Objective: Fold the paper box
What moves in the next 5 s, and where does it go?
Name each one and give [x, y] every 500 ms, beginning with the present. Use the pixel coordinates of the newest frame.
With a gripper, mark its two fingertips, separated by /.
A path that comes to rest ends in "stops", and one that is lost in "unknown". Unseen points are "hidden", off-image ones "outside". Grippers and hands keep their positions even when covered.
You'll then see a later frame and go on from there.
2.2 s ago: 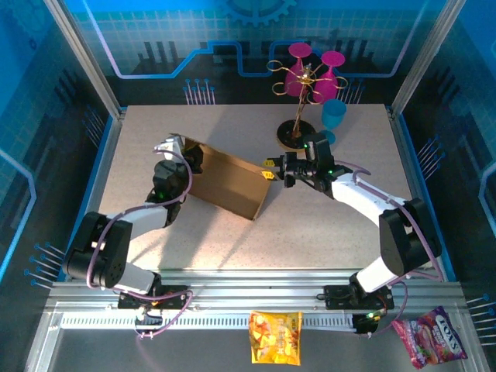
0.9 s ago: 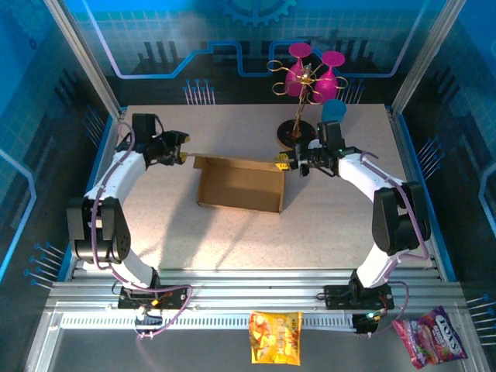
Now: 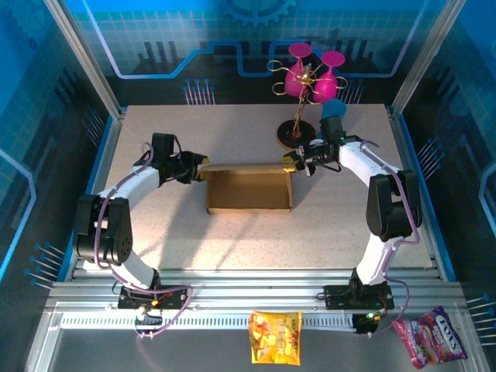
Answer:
brown cardboard box: [249, 187] [252, 187] [255, 187] [259, 189] [261, 190] [263, 191] [263, 192] [263, 192] [263, 191] [259, 190] [257, 189]
robot's left gripper: [207, 171]/[209, 163] [210, 171]/[211, 166] [205, 182]/[211, 174] [207, 193]/[214, 185] [204, 197]/[213, 189] [212, 197]/[223, 187] [219, 196]/[225, 191] [221, 194]/[224, 192] [221, 194]/[223, 193] [216, 193]/[218, 192] [214, 193]/[215, 192]
robot's right gripper: [281, 163]/[282, 167] [282, 159]/[285, 164] [288, 169]/[294, 176] [292, 174]/[302, 180] [296, 186]/[306, 191] [296, 187]/[306, 190] [297, 179]/[308, 184] [303, 179]/[315, 185] [294, 181]/[304, 189] [287, 182]/[296, 190] [294, 181]/[303, 191]

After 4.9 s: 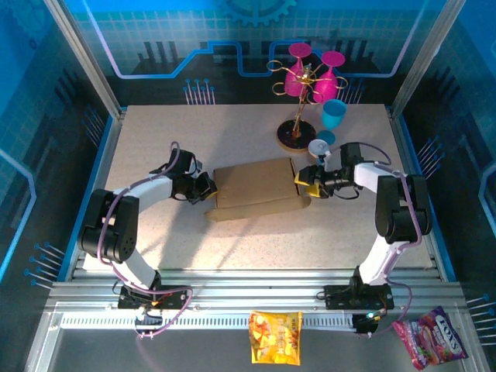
brown cardboard box: [257, 189] [255, 186] [251, 184] [251, 183] [254, 183] [255, 182] [253, 180] [246, 180] [237, 180] [230, 181] [227, 181]
robot's left gripper: [215, 193]/[216, 192] [213, 194]/[214, 193] [210, 193]/[212, 192] [190, 178]/[201, 166] [196, 195]/[200, 175] [218, 199]/[217, 178] [224, 188]/[221, 172] [222, 188]/[220, 174] [211, 195]/[208, 181] [198, 197]/[196, 183] [196, 198]/[194, 184]
robot's right gripper: [295, 181]/[304, 190] [283, 181]/[290, 191] [270, 178]/[276, 186] [269, 180]/[274, 189] [274, 175]/[278, 188] [277, 174]/[280, 188] [276, 169]/[278, 183] [278, 167]/[279, 184] [301, 147]/[306, 165] [290, 152]/[299, 150] [282, 167]/[290, 160]

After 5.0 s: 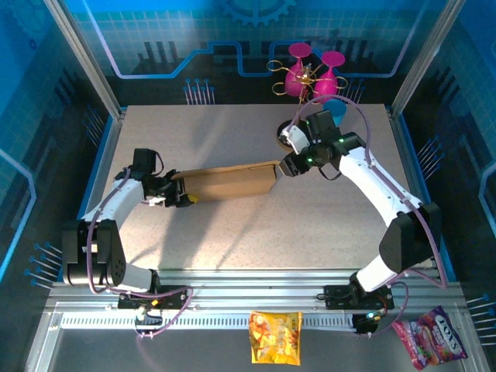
brown cardboard box: [227, 181] [226, 181] [226, 181] [226, 181] [226, 180] [225, 179] [224, 178] [224, 179] [222, 179] [219, 180] [219, 187]
robot's left gripper: [196, 198]/[194, 184] [196, 197]/[194, 184] [196, 197]/[194, 183] [194, 195]/[193, 182] [194, 195]/[193, 182] [194, 195]/[193, 182] [194, 194]/[193, 181] [194, 197]/[193, 183] [194, 197]/[193, 184] [188, 200]/[187, 178] [165, 204]/[165, 177]
robot's right gripper: [282, 167]/[291, 160] [280, 167]/[284, 163] [278, 167]/[287, 159] [278, 167]/[285, 160] [276, 165]/[279, 162] [277, 162]/[277, 162] [275, 162]/[275, 162] [272, 164]/[272, 164] [270, 162]/[270, 162] [266, 161]/[266, 161] [261, 159]/[261, 159]

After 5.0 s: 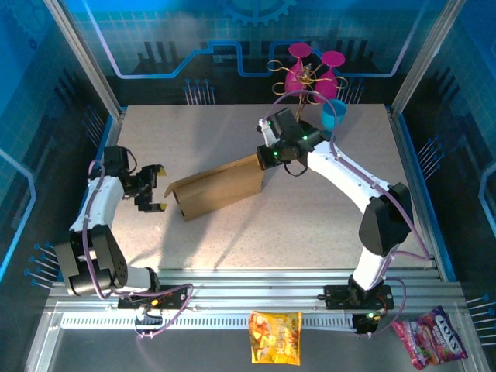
robot's left gripper: [165, 204]/[165, 177] [147, 191]/[157, 177] [161, 188]/[171, 183] [164, 196]/[177, 193] [170, 195]/[176, 193] [174, 193]/[175, 193] [177, 190]/[178, 190] [180, 187]/[180, 186] [181, 190]/[185, 187] [182, 193]/[185, 191] [183, 193]/[183, 193]

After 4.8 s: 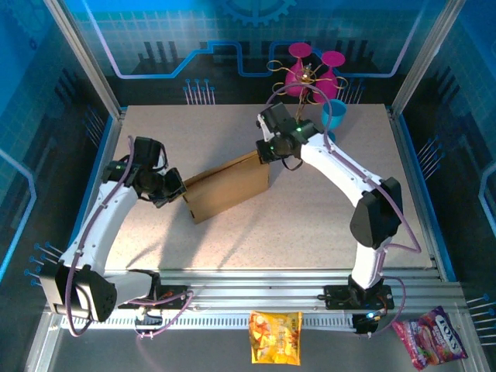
brown cardboard box: [226, 187] [226, 188] [227, 188] [227, 188] [227, 188] [229, 188] [230, 187] [235, 186] [242, 186] stops
robot's left gripper: [183, 193]/[184, 193] [181, 198]/[186, 195] [171, 197]/[179, 181] [186, 204]/[185, 184] [188, 200]/[187, 190] [188, 197]/[188, 192] [188, 197]/[188, 192] [191, 195]/[190, 191] [213, 225]/[216, 217] [194, 209]/[209, 185] [146, 195]/[167, 174]
robot's right gripper: [263, 155]/[264, 154] [265, 160]/[265, 160] [264, 160]/[265, 160] [264, 160]/[264, 160] [264, 162]/[267, 161] [266, 159]/[281, 159] [267, 161]/[278, 169] [271, 166]/[274, 168] [299, 190]/[302, 191] [319, 180]/[345, 191] [337, 169]/[366, 176]

